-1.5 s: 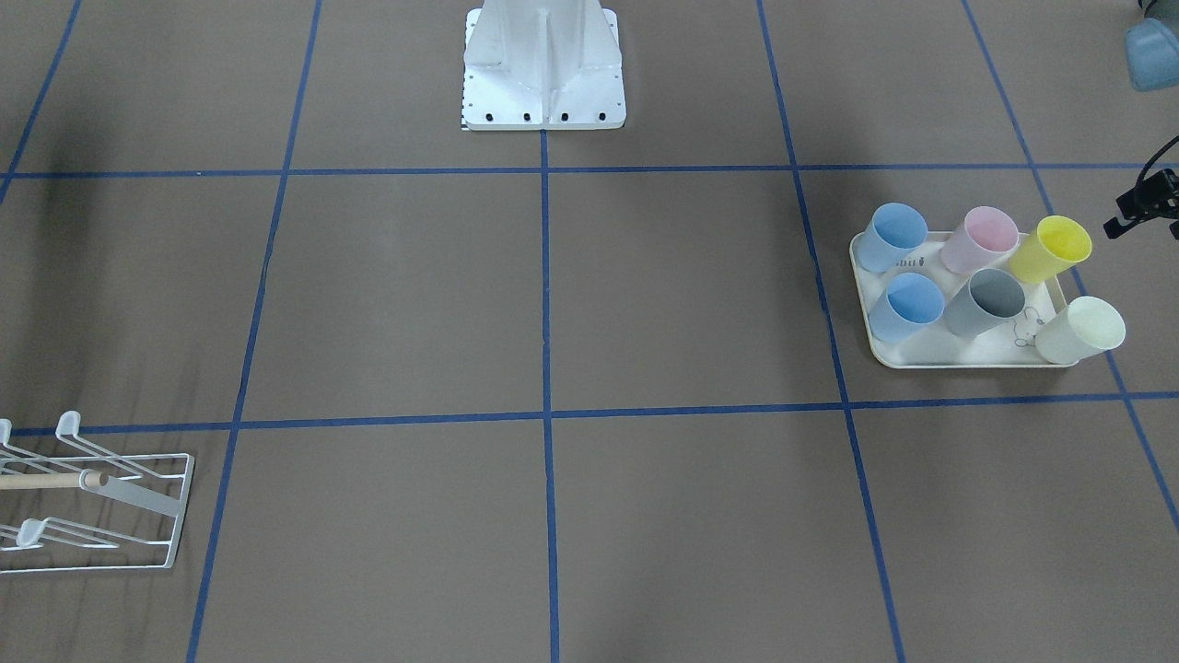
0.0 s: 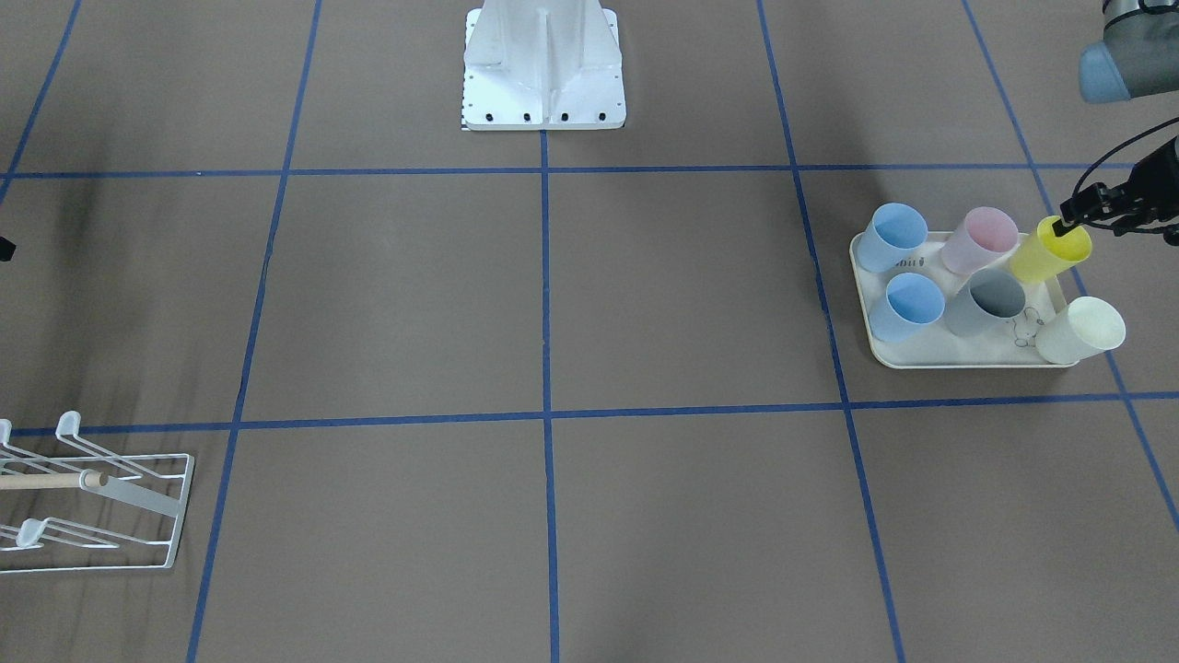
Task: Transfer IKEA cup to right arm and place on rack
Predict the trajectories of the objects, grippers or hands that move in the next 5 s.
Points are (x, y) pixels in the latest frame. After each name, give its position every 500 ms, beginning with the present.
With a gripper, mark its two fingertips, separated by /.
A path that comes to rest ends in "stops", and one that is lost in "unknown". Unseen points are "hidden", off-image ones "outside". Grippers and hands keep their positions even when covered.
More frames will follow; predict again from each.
yellow cup: (1050, 250) (1067, 246) (1084, 242) (1092, 232) (1056, 224) (954, 226) (756, 209) (614, 191) (620, 178) (617, 142) (608, 92)
robot's left gripper: (1112, 233)/(1058, 232) (1081, 240)/(1054, 240) (1073, 238)/(1071, 237) (1129, 226)/(1127, 226) (1066, 213)/(1064, 214) (812, 206)/(810, 206) (674, 189)/(673, 189) (622, 183)/(621, 183) (627, 152)/(628, 154) (625, 94)/(625, 96) (613, 57)/(613, 59)
robot's right gripper: (7, 255)/outside (7, 256)/outside (11, 265)/outside (102, 304)/(29, 312) (242, 306)/(175, 316) (386, 279)/(330, 293) (478, 204)/(437, 234) (511, 95)/(494, 152) (532, 48)/(520, 117) (546, 26)/(535, 100) (555, 9)/(545, 86)

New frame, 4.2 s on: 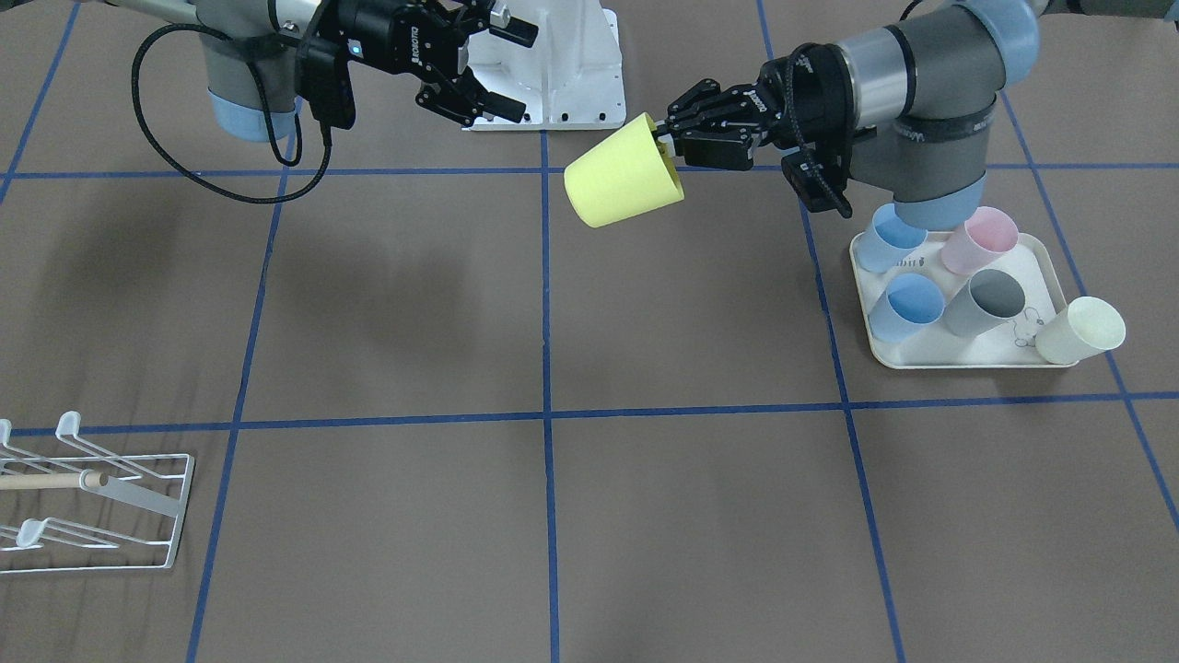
yellow cup: (623, 173) (613, 122) (604, 73) (602, 59) (601, 46) (601, 40) (601, 38) (602, 37) (602, 35) (594, 38) (571, 60)
robot's left gripper: (630, 130)/(630, 131) (617, 76)/(617, 78) (614, 47)/(614, 49) (616, 21)/(616, 23) (612, 15)/(613, 17) (612, 7)/(613, 9) (613, 7)/(613, 9) (613, 1)/(613, 3) outside/(618, 3) outside/(628, 20) (676, 7)/(692, 47)
robot's right gripper: (540, 38)/(528, 109) (548, 19)/(538, 94) (558, 7)/(549, 85) (563, 6)/(554, 83) outside/(555, 74) outside/(558, 79) outside/(562, 77) outside/(566, 80) (578, 11)/(575, 73) (575, 12)/(572, 71) (548, 33)/(545, 93)

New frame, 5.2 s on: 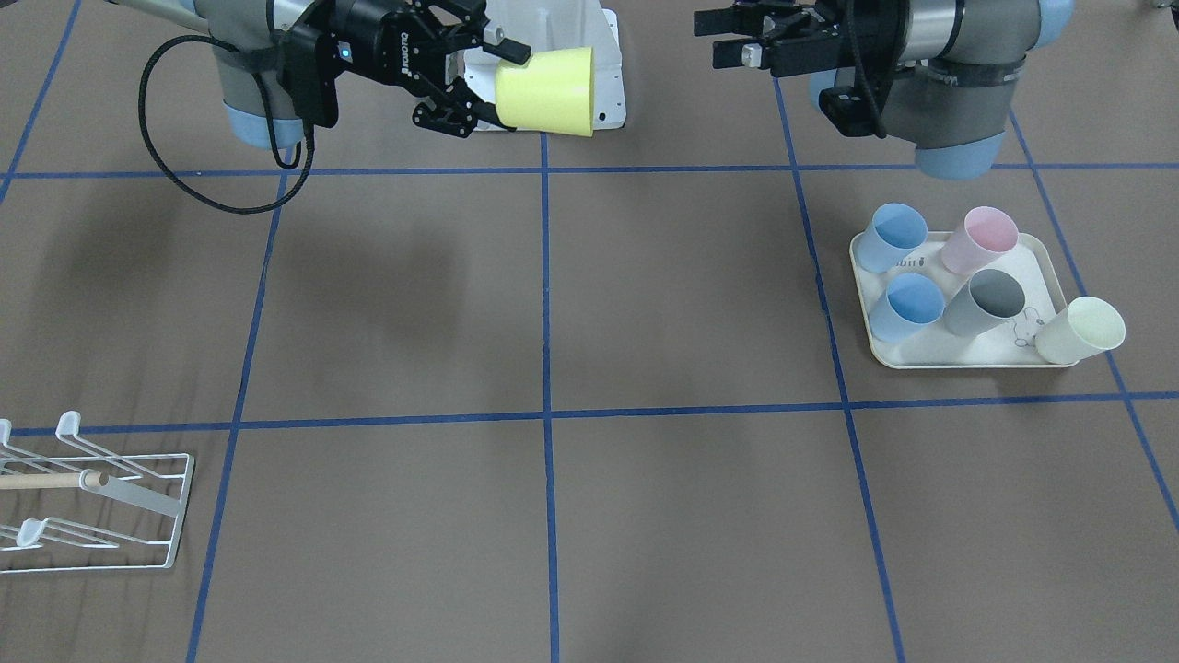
yellow cup: (547, 92) (431, 233) (297, 313) (149, 352) (53, 379) (46, 382) (46, 392) (50, 405) (66, 418) (81, 429) (92, 434)
robot's left gripper: (692, 27)/(711, 54) (732, 86)/(751, 95) (789, 151)/(789, 137) (895, 251)/(876, 236) (981, 290)/(944, 282) (995, 287)/(957, 279) (998, 280)/(960, 271) (999, 277)/(962, 269) (1000, 277)/(963, 269) (1018, 282)/(976, 273) (1089, 284)/(1032, 280)
robot's right gripper: (526, 64)/(518, 123) (435, 202)/(406, 246) (276, 318)/(223, 347) (98, 353)/(31, 373) (15, 349)/outside (43, 362)/outside (50, 373)/outside (49, 383)/outside (63, 396)/outside (81, 392)/(1, 408) (90, 386)/outside

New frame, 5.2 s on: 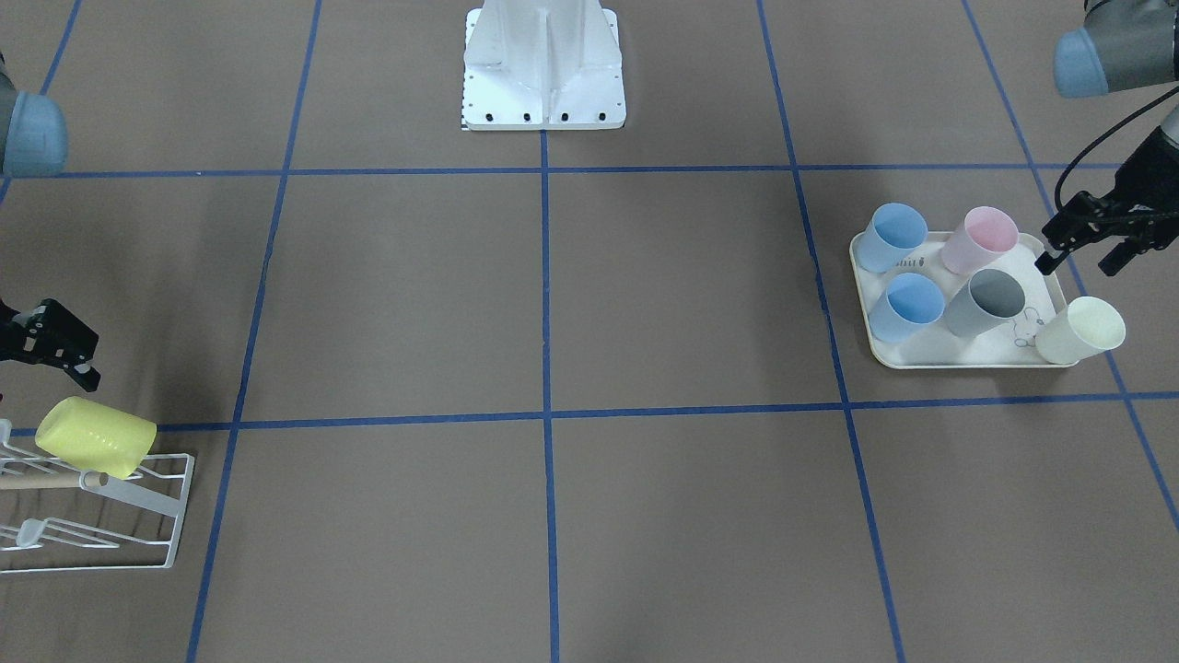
pink cup: (978, 243) (978, 243) (978, 243) (978, 243) (980, 241) (997, 216) (1015, 191) (931, 172) (769, 157) (649, 138) (618, 111)
robot's left gripper: (1103, 273)/(1043, 272) (1112, 234)/(1052, 237) (1086, 227)/(1028, 229) (1047, 225)/(994, 225) (1020, 229)/(992, 229) (996, 215)/(994, 215) (1053, 194)/(1051, 193) (1015, 169)/(1014, 169) (808, 163)/(806, 163) (658, 130)/(656, 129) (578, 93)/(577, 92)
robot's right gripper: (91, 385)/(0, 404) (92, 383)/(1, 402) (93, 381)/(2, 400) (105, 362)/(18, 384) (107, 353)/(21, 376) (107, 353)/(21, 377) (111, 354)/(25, 377) (162, 327)/(83, 346) (286, 252)/(229, 280) (350, 174)/(311, 218) (373, 112)/(346, 171)

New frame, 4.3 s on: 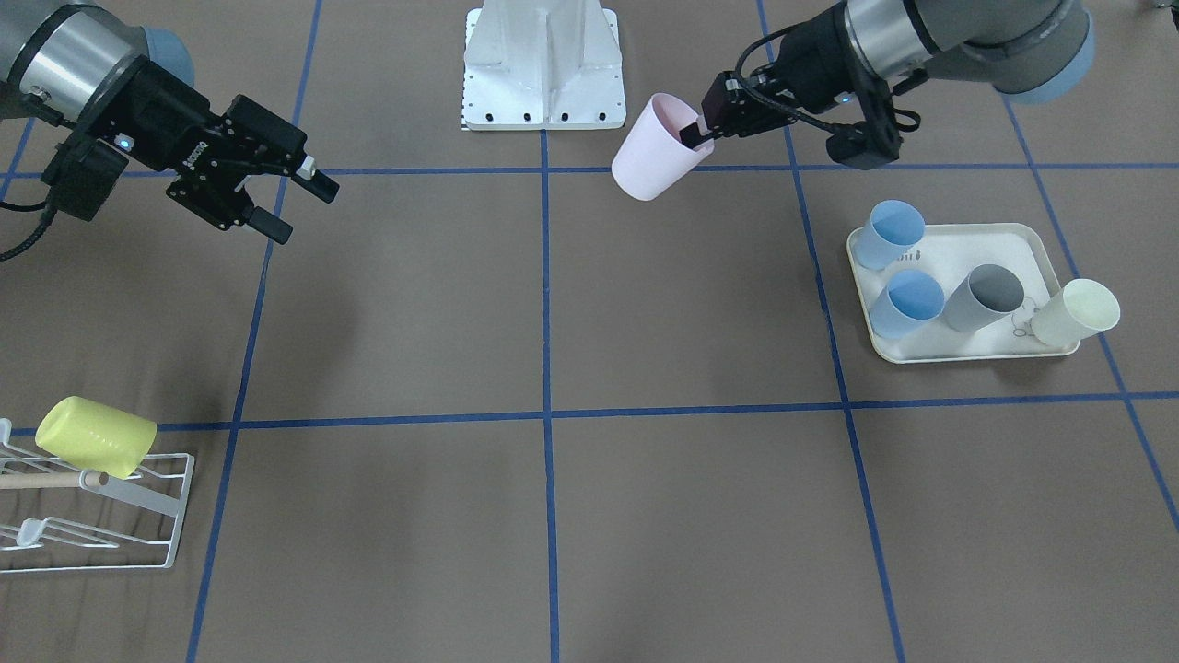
pink cup: (660, 147) (628, 120) (597, 92) (566, 65) (550, 46) (537, 34) (527, 25) (526, 23) (525, 20) (522, 22) (516, 28)
robot's left gripper: (685, 143)/(683, 143) (599, 105)/(597, 104) (579, 87)/(579, 86) (574, 64)/(574, 63) (552, 30)/(552, 29) (539, 14)/(540, 13) (540, 15)/(541, 15) (537, 12)/(537, 11) (536, 10)/(536, 10) (536, 11)/(538, 9) (564, 33)/(578, 25)
robot's right gripper: (335, 198)/(291, 237) (367, 130)/(336, 184) (397, 69)/(383, 138) (450, 28)/(447, 104) (481, 8)/(478, 86) outside/(493, 78) outside/(497, 74) outside/(498, 71) outside/(500, 69) outside/(505, 60) outside/(504, 59)

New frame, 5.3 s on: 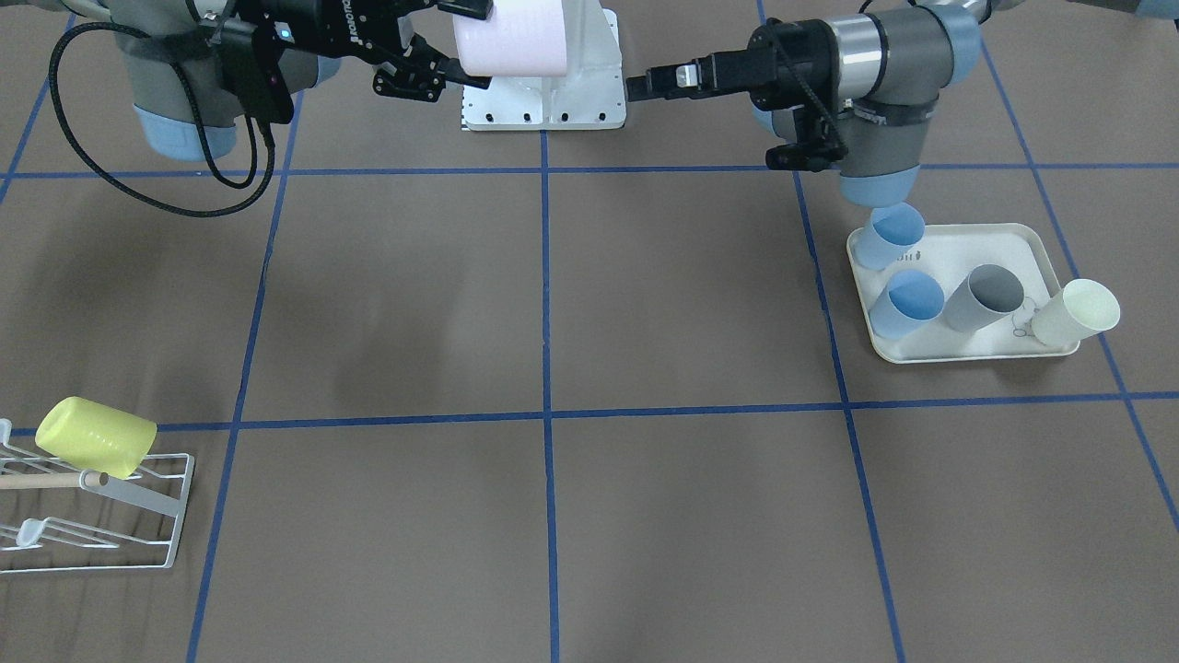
pink cup: (512, 31) (410, 183) (205, 289) (78, 348) (48, 365) (18, 381) (0, 397) (0, 414) (0, 421) (8, 426) (17, 430)
robot's left gripper: (625, 90)/(645, 80) (741, 201)/(748, 189) (882, 278)/(883, 274) (988, 317)/(979, 317) (1010, 316)/(1003, 317) (1012, 310)/(1004, 310) (1013, 303)/(1006, 303) stops
robot's right gripper: (489, 19)/(490, 80) (350, 208)/(337, 254) (95, 320)/(62, 350) outside outside outside outside outside outside outside outside

